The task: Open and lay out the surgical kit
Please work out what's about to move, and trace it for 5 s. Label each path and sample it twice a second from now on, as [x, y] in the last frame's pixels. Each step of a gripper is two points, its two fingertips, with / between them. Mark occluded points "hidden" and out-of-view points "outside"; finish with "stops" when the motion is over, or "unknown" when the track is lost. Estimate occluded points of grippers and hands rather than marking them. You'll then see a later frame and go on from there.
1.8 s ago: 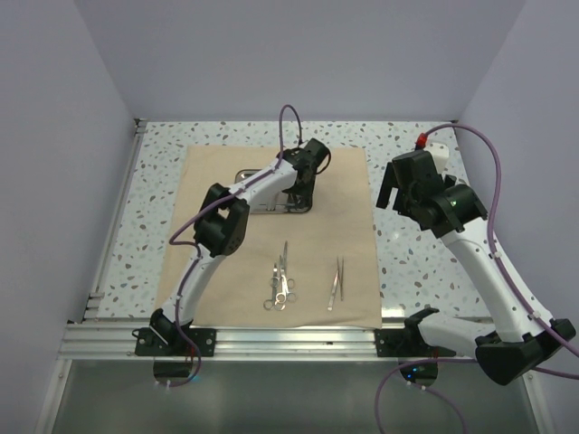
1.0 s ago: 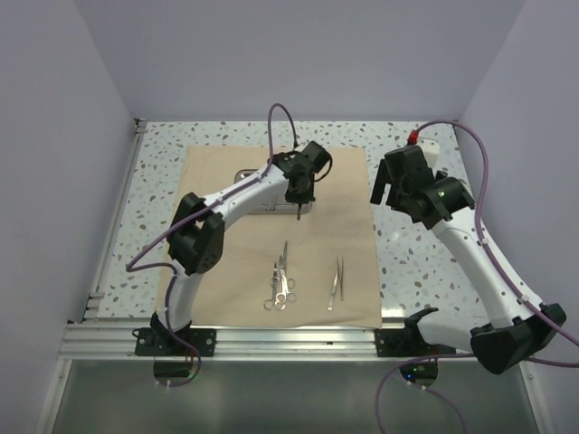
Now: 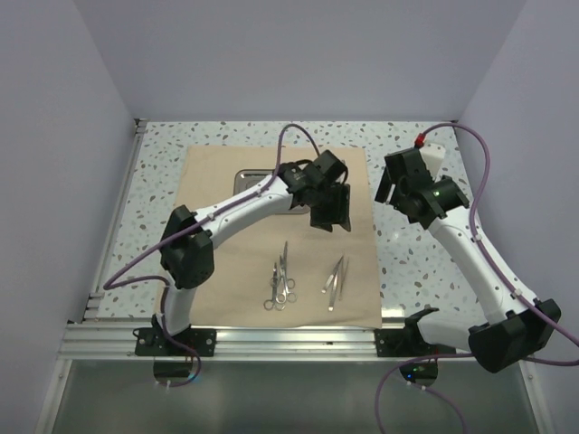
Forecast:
steel scalpel handle: [274, 193] [274, 193] [274, 193] [274, 193] [274, 193] [273, 191] [243, 217] [226, 266] [223, 280] stops
robot's left gripper: [333, 229]/[349, 228] [272, 174]/[280, 174] [278, 171]/[286, 171] [280, 173]/[284, 173] [275, 179]/[278, 179] [281, 176]/[281, 176] [247, 181]/[247, 181] [219, 256]/[228, 256] [241, 202]/[251, 202] [256, 199]/[264, 199] [259, 199]/[265, 200]
robot's right gripper: [389, 194]/[424, 205] [387, 196]/[422, 206] [379, 196]/[414, 202] [378, 195]/[412, 200] [378, 194]/[412, 200] [375, 195]/[410, 200] [360, 179]/[394, 184] [321, 181]/[354, 182] [345, 203]/[380, 204] [361, 211]/[397, 213] [361, 213]/[396, 215]

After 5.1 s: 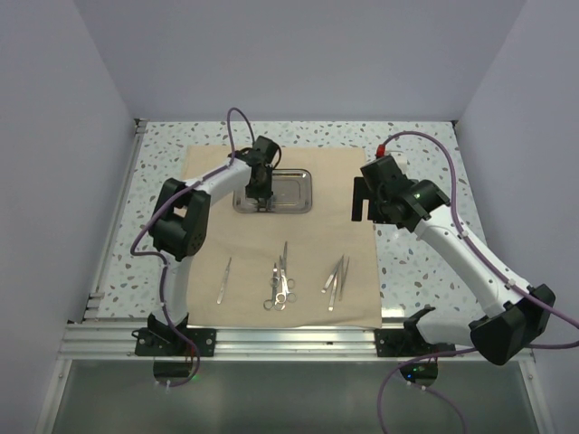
steel scalpel handle: [269, 192] [269, 192] [267, 193] [265, 193] [265, 193] [264, 193] hidden [232, 271] [241, 284] stops
slim steel scalpel handle: [270, 192] [270, 193] [274, 194] [285, 194] stops
robot's left gripper: [259, 198]/[266, 198] [263, 194]/[269, 194] [262, 205]/[267, 206] [261, 207]/[264, 207] [265, 205]/[265, 205] [263, 202]/[263, 202] [244, 208]/[244, 208] [233, 278]/[233, 278] [227, 268]/[246, 268] [280, 197]/[293, 202] [299, 186]/[309, 191]

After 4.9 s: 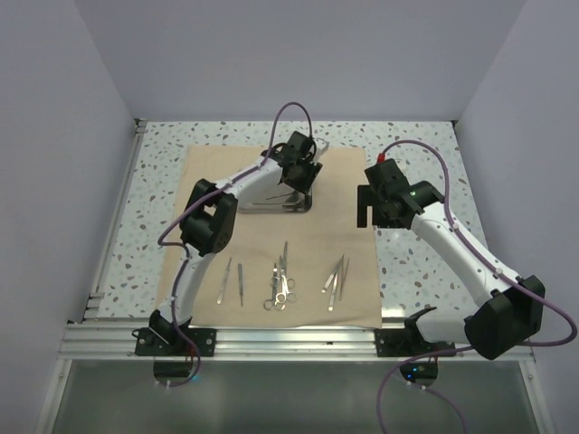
steel tray: [272, 191] [272, 191] [272, 191] [273, 191] [273, 191] [268, 190] [262, 190] stops
slim steel scalpel handle: [285, 194] [285, 196] [286, 200] [288, 206] [288, 208] [285, 205] [264, 202] [253, 201] stops
robot's left gripper: [298, 185]/[308, 191] [295, 185]/[305, 191] [296, 191]/[302, 195] [304, 199]/[307, 201] [299, 205]/[302, 207] [295, 196]/[297, 197] [272, 190]/[273, 190] [256, 179]/[259, 180] [244, 197]/[256, 201] [249, 209]/[260, 210] [249, 206]/[259, 206]

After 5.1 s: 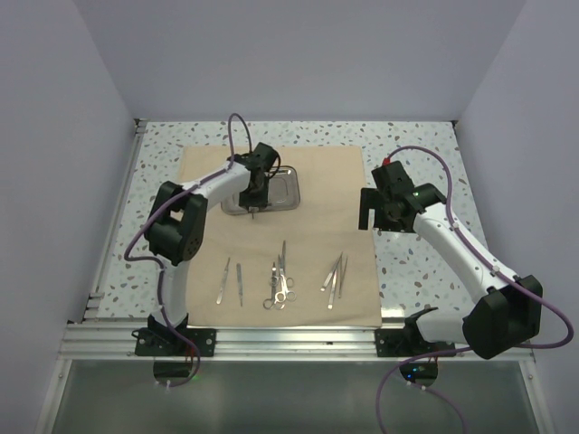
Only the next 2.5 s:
slim steel scalpel handle: [252, 201] [250, 203] [237, 208] [230, 272] [228, 282] [228, 282]
robot's left gripper: [249, 208]/[259, 209] [254, 209]/[255, 209] [242, 200]/[243, 200] [229, 282]/[230, 282] [218, 270]/[244, 267] [212, 175]/[242, 173]
robot's right gripper: [366, 227]/[399, 229] [366, 227]/[399, 229] [364, 220]/[397, 222] [358, 222]/[391, 224] [355, 221]/[387, 225] [352, 185]/[385, 189]

